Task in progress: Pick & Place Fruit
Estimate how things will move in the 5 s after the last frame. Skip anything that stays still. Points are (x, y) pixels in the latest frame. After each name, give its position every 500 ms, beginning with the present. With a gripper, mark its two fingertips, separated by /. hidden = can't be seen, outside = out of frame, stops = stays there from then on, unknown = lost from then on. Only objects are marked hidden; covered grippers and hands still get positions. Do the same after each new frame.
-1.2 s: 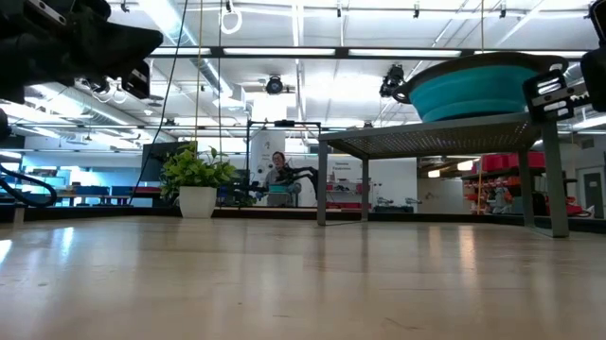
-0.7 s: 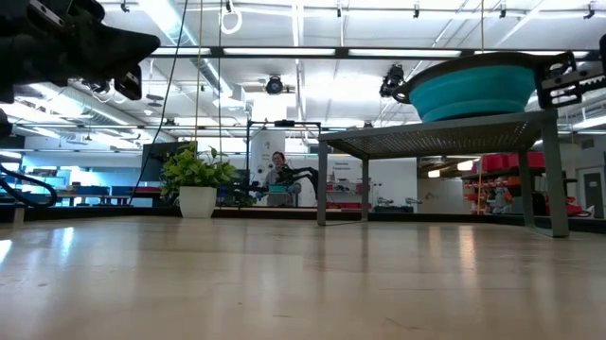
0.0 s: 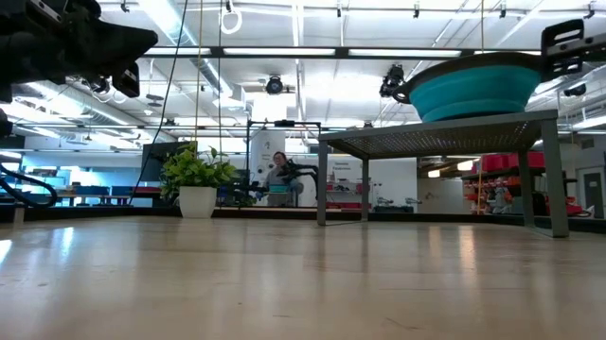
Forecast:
robot's left gripper: (158, 40)/(156, 39) (161, 45)/(160, 43) (160, 43)/(159, 42) (165, 53)/(164, 52) stops
robot's right gripper: outside outside (597, 9)/(597, 9) (584, 11)/(583, 11) stops

